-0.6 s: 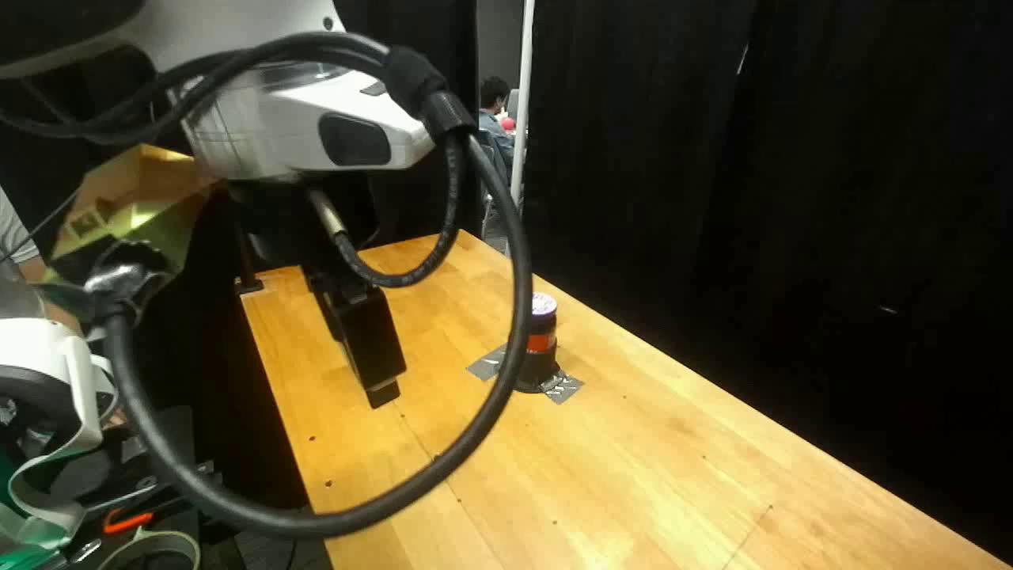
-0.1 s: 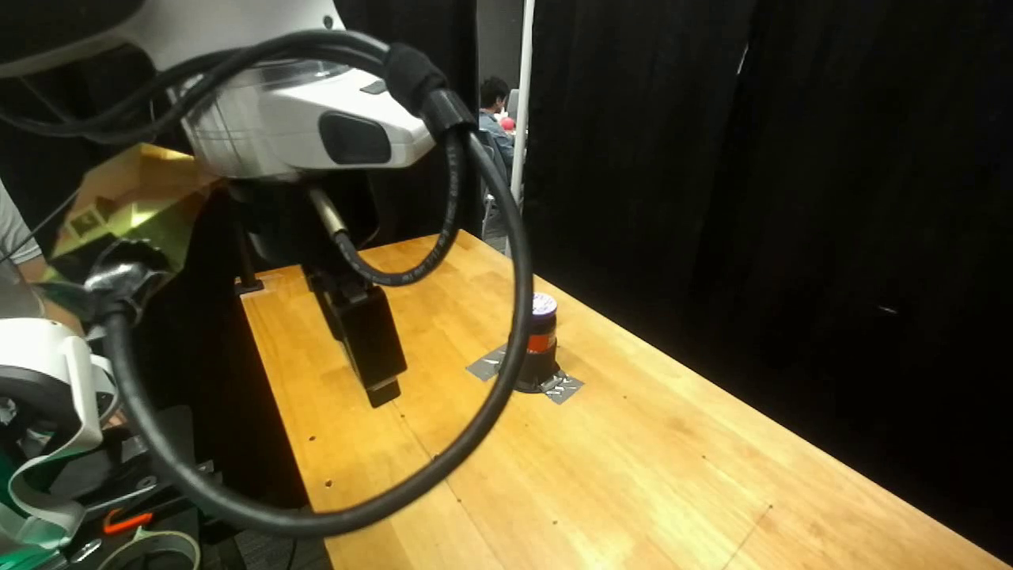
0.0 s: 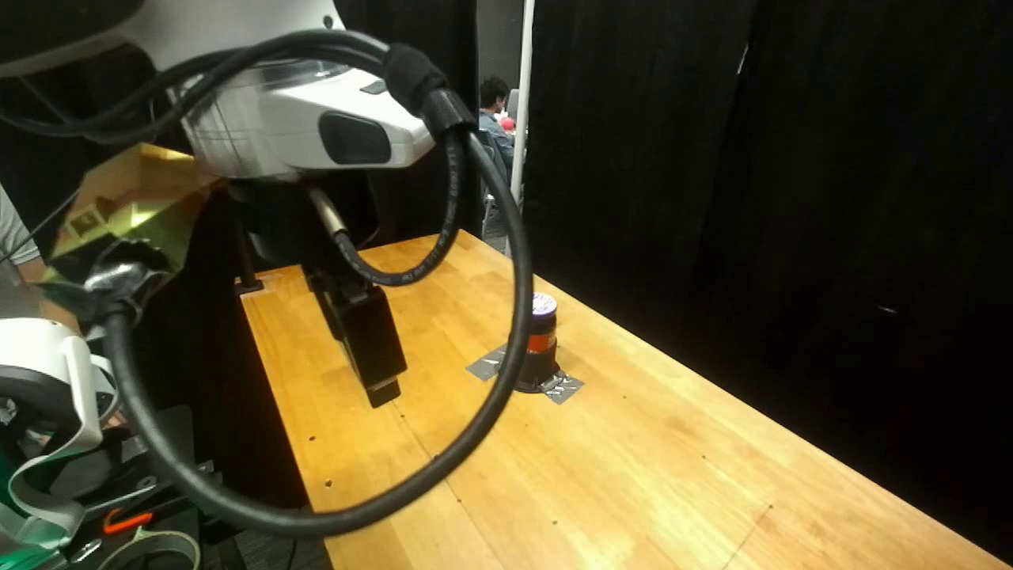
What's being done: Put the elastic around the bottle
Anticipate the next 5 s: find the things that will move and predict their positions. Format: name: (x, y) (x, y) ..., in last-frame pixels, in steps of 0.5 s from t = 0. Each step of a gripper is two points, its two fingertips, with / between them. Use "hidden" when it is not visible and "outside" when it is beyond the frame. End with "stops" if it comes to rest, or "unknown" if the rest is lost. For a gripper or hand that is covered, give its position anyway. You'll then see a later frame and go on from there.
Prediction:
thin elastic band: (362, 353) (405, 300) (448, 247) (516, 261) (557, 290) (559, 304) (549, 316) (539, 313) (537, 308) (533, 317) (528, 326)
gripper: (386, 397)/(349, 333) (404, 335)/(367, 295) (469, 270)/(431, 252) (539, 278)/(502, 259) (579, 316)/(543, 293) (577, 325)/(546, 298) (564, 338)/(535, 310) (547, 339)/(519, 313) (549, 337)/(522, 310) (546, 337)/(520, 310) (529, 355)/(503, 326)

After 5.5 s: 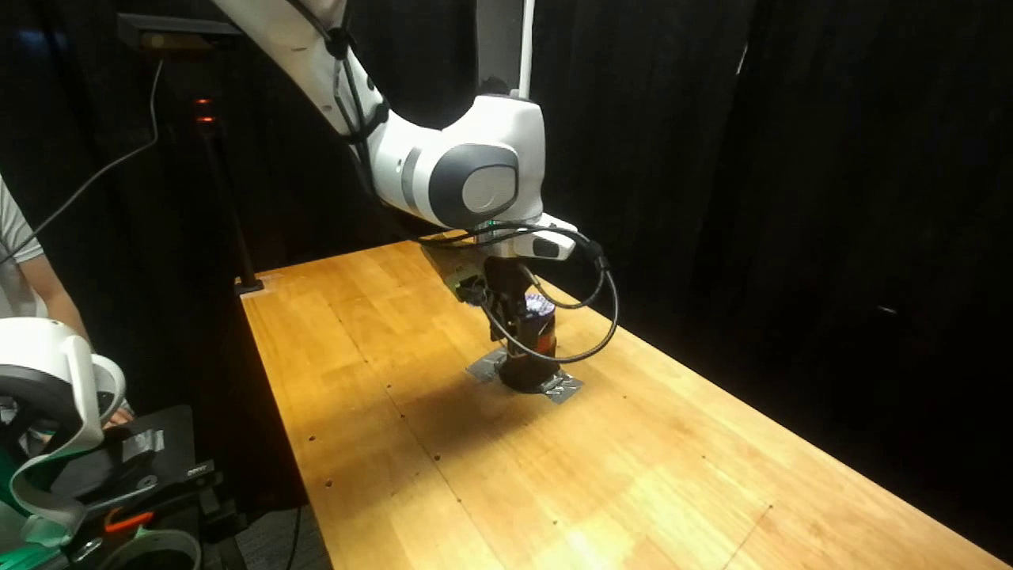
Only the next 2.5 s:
gripper: (516, 364)/(496, 339) (512, 354)/(506, 346) (505, 341)/(502, 337) (482, 326)/(480, 322) (489, 317)/(483, 309) (503, 297)/(493, 285)

